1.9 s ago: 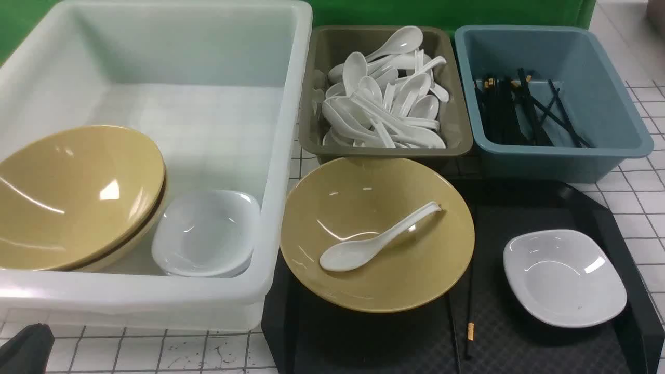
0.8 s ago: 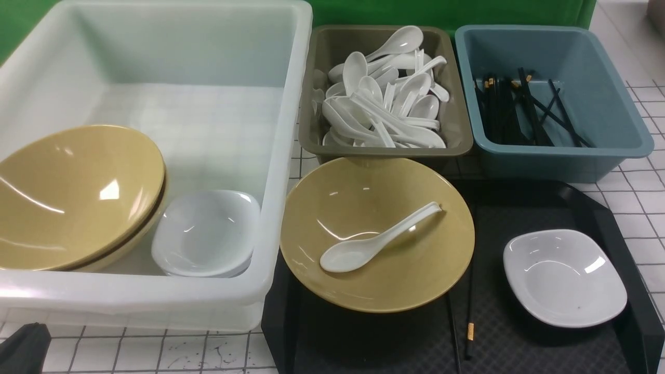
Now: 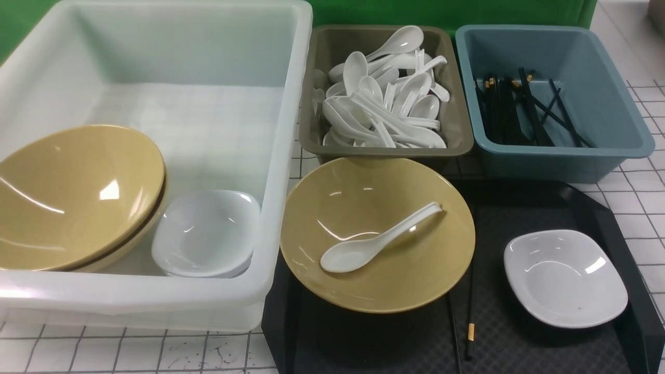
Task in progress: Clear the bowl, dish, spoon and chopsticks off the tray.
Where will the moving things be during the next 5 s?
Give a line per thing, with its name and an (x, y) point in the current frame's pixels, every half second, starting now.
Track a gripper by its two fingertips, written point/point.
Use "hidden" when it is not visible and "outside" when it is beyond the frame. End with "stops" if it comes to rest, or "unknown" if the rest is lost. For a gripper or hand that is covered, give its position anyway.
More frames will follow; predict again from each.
white soup spoon: (374, 241) (374, 241) (374, 241) (377, 229) (378, 222) hidden hidden hidden hidden hidden (403, 117)
large tan bowl: (377, 235) (377, 235) (377, 235) (378, 235) (379, 235) (379, 234) (393, 239) (427, 254) (437, 258) (426, 226) (221, 146)
black chopstick with gold band: (448, 291) (448, 291) (448, 291) (448, 291) (448, 291) (448, 291) (454, 291) (470, 291) stops
robot's left gripper: outside (141, 104)/(141, 104) (378, 171)/(392, 184) (396, 218)/(411, 247) (434, 116)/(437, 120) (387, 68)/(404, 85) (409, 217)/(413, 221) (475, 254)/(478, 256) (356, 178)/(391, 204) (375, 179)/(377, 181) (154, 12)/(156, 12)
robot's right gripper: outside outside (651, 345)/(654, 343) (650, 329)/(653, 327) (648, 322)/(652, 320) (648, 321)/(652, 319) (648, 321)/(652, 319) (647, 326)/(651, 323) stops

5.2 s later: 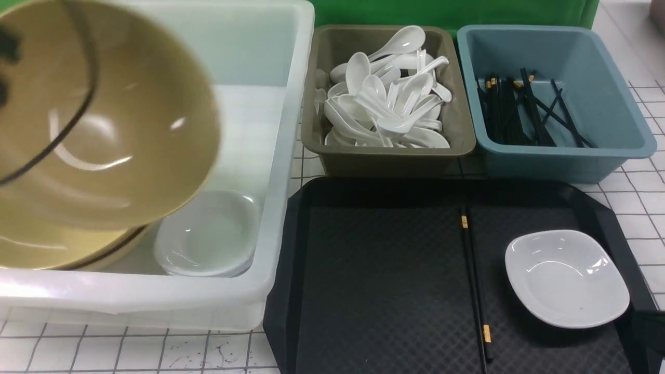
large tan bowl: (93, 114) (75, 176) (63, 190) stops
small white dish: (564, 277) (564, 277) (558, 273) (547, 261) (479, 182) (317, 121) (215, 206) (209, 228) (205, 233) stops
black chopstick with gold band: (478, 283) (478, 283) (478, 283) (478, 283) (478, 283) (478, 283) (478, 283) (478, 283) (476, 282) (464, 279) (454, 271)
black chopstick with gold band: (473, 291) (473, 291) (473, 291) (473, 291) (473, 291) (473, 291) (473, 291) (473, 291) (472, 292) (454, 301) (429, 314)
robot's left gripper: outside outside/(2, 159) outside outside outside outside outside outside outside stops
robot's right gripper: (641, 328)/(645, 326) (598, 305)/(636, 304) (584, 335)/(632, 346) (575, 277)/(603, 289) (583, 190)/(589, 190) (292, 105)/(298, 101) (240, 175)/(249, 170) (394, 114)/(430, 94) (471, 297)/(502, 284) (461, 304)/(470, 298) (460, 289)/(462, 287)

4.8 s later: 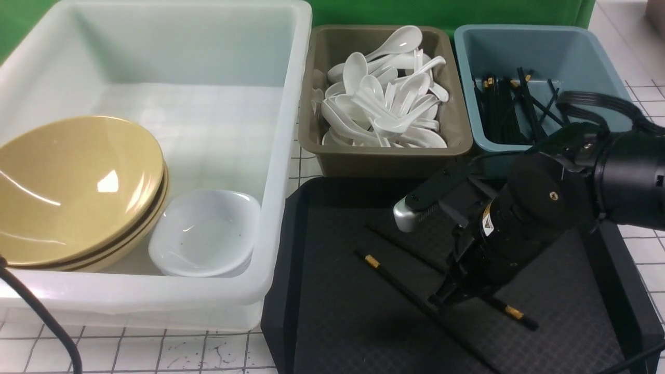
black chopstick with gold band: (452, 276) (456, 262) (460, 249) (463, 235) (531, 66) (503, 113) stops
black chopstick with gold band: (430, 314) (428, 315) (425, 317) (423, 318) (423, 318) (423, 318) (433, 289) (482, 142) (510, 84) (511, 111) (512, 114)
robot's right gripper: (460, 290)/(462, 289) (485, 270)/(494, 264) (491, 284)/(501, 273) (492, 265)/(496, 260) (537, 80)/(545, 78) (445, 174)/(470, 161) (375, 299)/(391, 277) (377, 170)/(382, 165) (514, 47)/(526, 45) (577, 45)/(584, 42) (660, 227)/(663, 225)

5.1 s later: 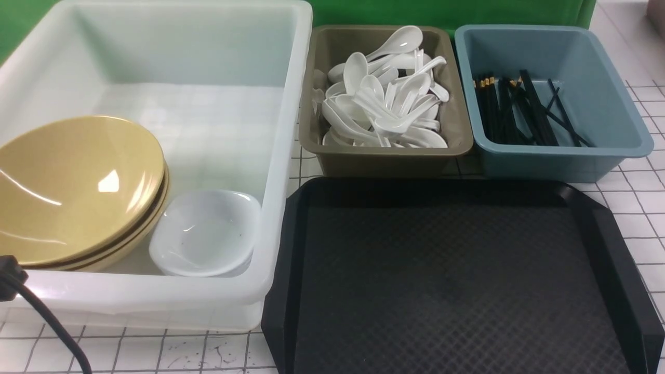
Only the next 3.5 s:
robot's left gripper: outside outside outside outside (22, 314)/(24, 314) (54, 339)/(54, 339) stops

